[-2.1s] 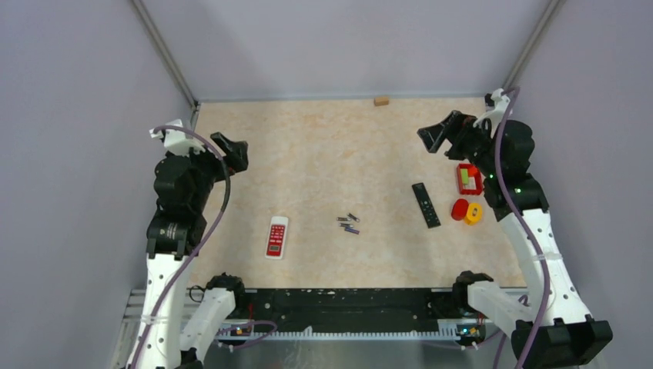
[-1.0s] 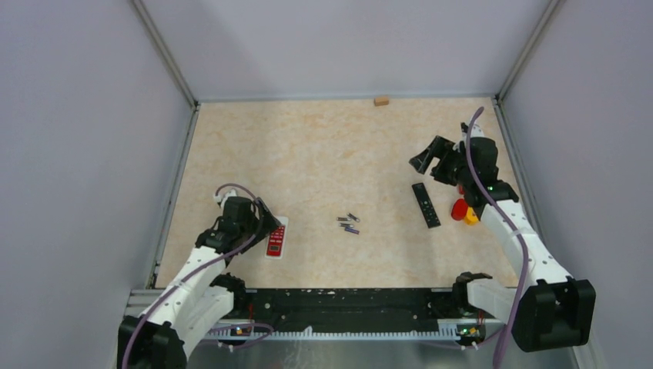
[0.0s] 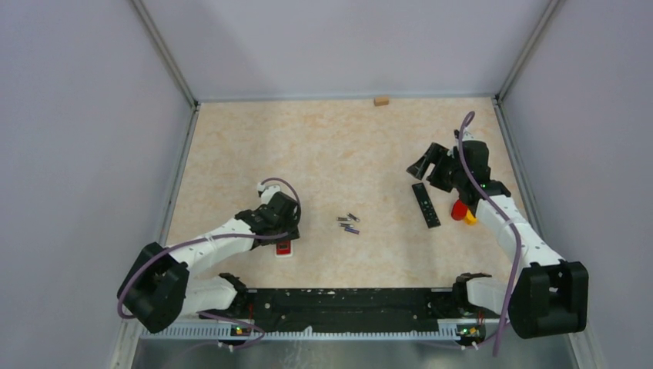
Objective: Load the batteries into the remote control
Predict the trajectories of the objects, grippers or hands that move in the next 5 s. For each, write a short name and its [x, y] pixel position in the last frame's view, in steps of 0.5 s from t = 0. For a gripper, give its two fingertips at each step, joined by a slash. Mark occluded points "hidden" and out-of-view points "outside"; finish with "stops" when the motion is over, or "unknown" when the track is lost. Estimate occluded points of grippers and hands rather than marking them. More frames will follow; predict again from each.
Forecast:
white remote control with red face: [284, 235] [291, 228] [323, 203] [332, 202] [340, 182] [348, 170] [353, 170] [349, 166] [340, 163] [336, 166] [336, 175]
robot's left gripper: [275, 238]/[295, 234] [284, 228]/[301, 227] [318, 199]/[333, 203] [328, 196]/[341, 202] [322, 169]/[343, 186] [340, 158]/[350, 184] [344, 165]/[349, 182] [349, 166]/[350, 171] [344, 165]/[347, 170] [333, 170]/[336, 174] [334, 187]/[333, 191]
robot's right gripper: [409, 169]/[427, 177] [401, 172]/[417, 178] [342, 190]/[355, 196] [336, 184]/[338, 185] [346, 171]/[348, 174] [363, 169]/[365, 173] [363, 162]/[365, 167] [360, 151]/[370, 176] [382, 154]/[400, 170] [369, 181]/[385, 177] [347, 181]/[353, 165]

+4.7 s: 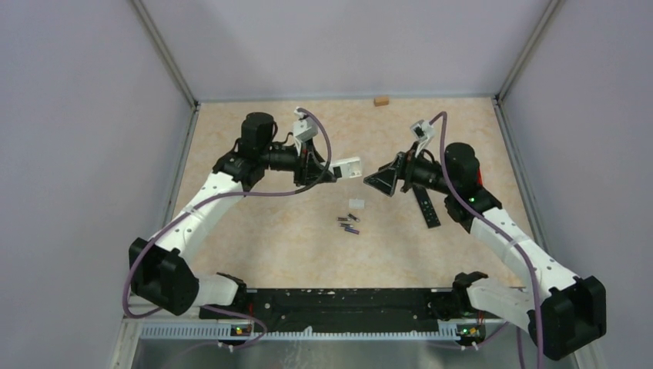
white remote control with red face: [338, 170] [334, 180] [331, 169] [334, 149] [334, 144] [331, 148] [328, 152] [315, 157] [301, 161] [285, 159] [270, 155]
robot's left gripper: [336, 174]/[336, 179] [333, 189]/[332, 193] [332, 174]/[330, 203] [311, 143]/[325, 148] [326, 142]/[329, 142] [328, 142]/[329, 142] [328, 147]/[329, 148] [307, 155]/[311, 155] [297, 159]/[301, 160] [290, 158]/[295, 158] [267, 153]/[272, 152]
robot's right gripper: [364, 178]/[377, 169] [343, 184]/[344, 175] [342, 177]/[342, 175] [352, 147]/[353, 147] [348, 150]/[349, 150] [345, 152]/[346, 152] [342, 158]/[345, 156] [358, 179]/[367, 180] [349, 220]/[358, 220] [347, 223]/[354, 220] [346, 231]/[352, 226]

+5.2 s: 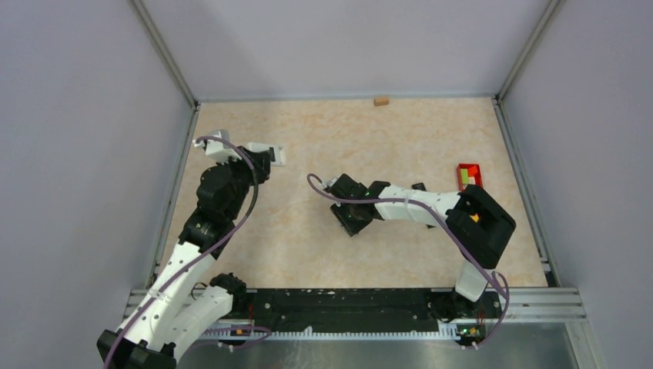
white remote control with red face: [264, 154] [263, 154] [261, 155] [258, 155] [258, 156] [276, 155] [294, 154] [310, 153] [314, 146] stops
small purple battery: hidden hidden hidden hidden [347, 230] [345, 206] [342, 181] [341, 158] [347, 147] [343, 142] [340, 141]
robot's left gripper: [264, 153]/[269, 152] [263, 153]/[268, 151] [263, 153]/[268, 151] [262, 155]/[267, 153] [252, 155]/[257, 153] [259, 156]/[264, 154] [291, 155]/[295, 155] [310, 152]/[312, 151] [313, 143]/[312, 142] stops
robot's right gripper: [349, 232]/[355, 227] [351, 236]/[357, 231] [343, 236]/[351, 232] [342, 235]/[349, 230] [345, 231]/[346, 231] [337, 212]/[338, 211] [338, 183]/[339, 182] [344, 148]/[345, 147] [349, 139]/[350, 139] [345, 135]/[346, 135] [339, 134]/[340, 134]

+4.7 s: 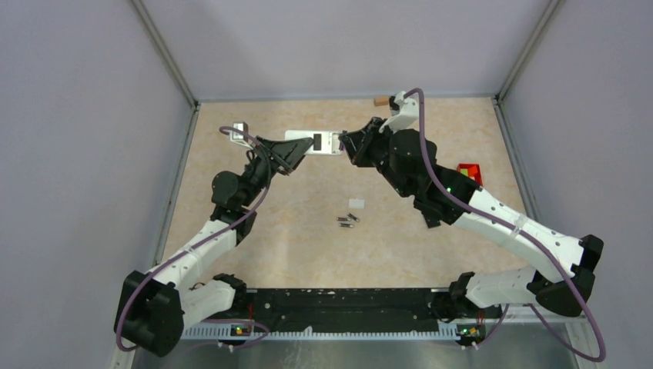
robot's right gripper: [343, 135]/[344, 135] [336, 133]/[337, 133] [335, 132]/[338, 132] [327, 132]/[337, 133] [321, 130]/[341, 131] [329, 137]/[353, 145] [326, 140]/[332, 160] [326, 130]/[329, 155] [324, 128]/[326, 153] [330, 121]/[330, 145] [326, 123]/[327, 146]

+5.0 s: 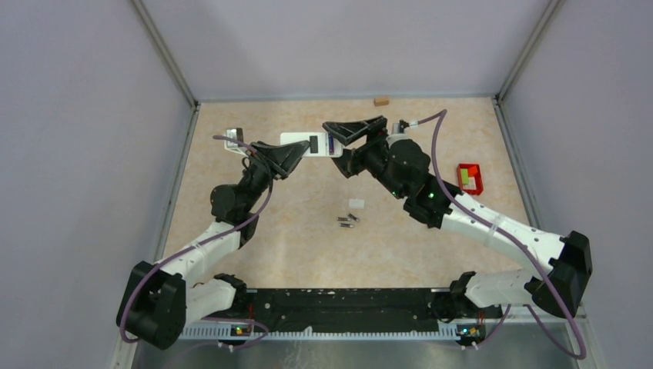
robot's right gripper: [326, 124]/[327, 145] [325, 128]/[325, 142] [325, 128]/[325, 141] [323, 129]/[323, 139] [325, 133]/[325, 142] [326, 139]/[328, 144] [323, 136]/[332, 144] [321, 140]/[332, 146] [334, 139]/[340, 142] stops

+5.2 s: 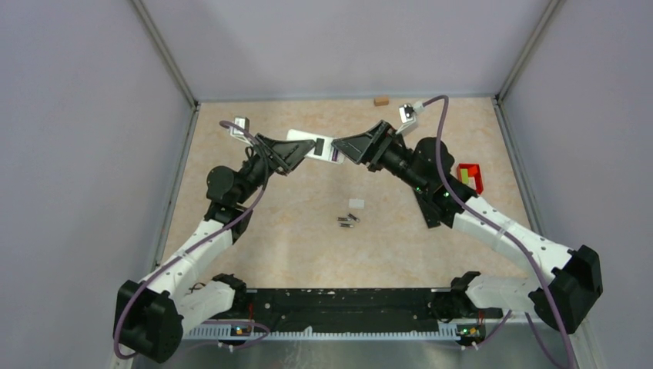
white remote control with red face: [315, 147] [304, 156] [294, 160] [287, 159] [284, 158] [282, 158] [296, 152] [302, 156] [305, 159] stops
small purple battery: [335, 152] [321, 161] [309, 165] [302, 163] [298, 162] [297, 161] [312, 156] [317, 162] [320, 166] stops
small purple battery: [353, 217] [353, 217] [353, 217] [353, 217] hidden hidden [349, 177] [328, 172] stops
robot's left gripper: [314, 141]/[313, 140] [301, 153]/[303, 152] [290, 157]/[294, 156] [286, 156]/[289, 155] [277, 156]/[280, 154] [277, 155]/[280, 153] [293, 148]/[295, 147] [300, 152]/[301, 151] [301, 155]/[302, 154] [302, 159]/[304, 157] [303, 160]/[304, 159]
robot's right gripper: [334, 141]/[346, 146] [351, 169]/[360, 169] [352, 214]/[363, 210] [353, 215]/[359, 212] [354, 221]/[359, 218] [356, 217]/[357, 217] [350, 182]/[351, 181] [326, 176]/[327, 176] stops

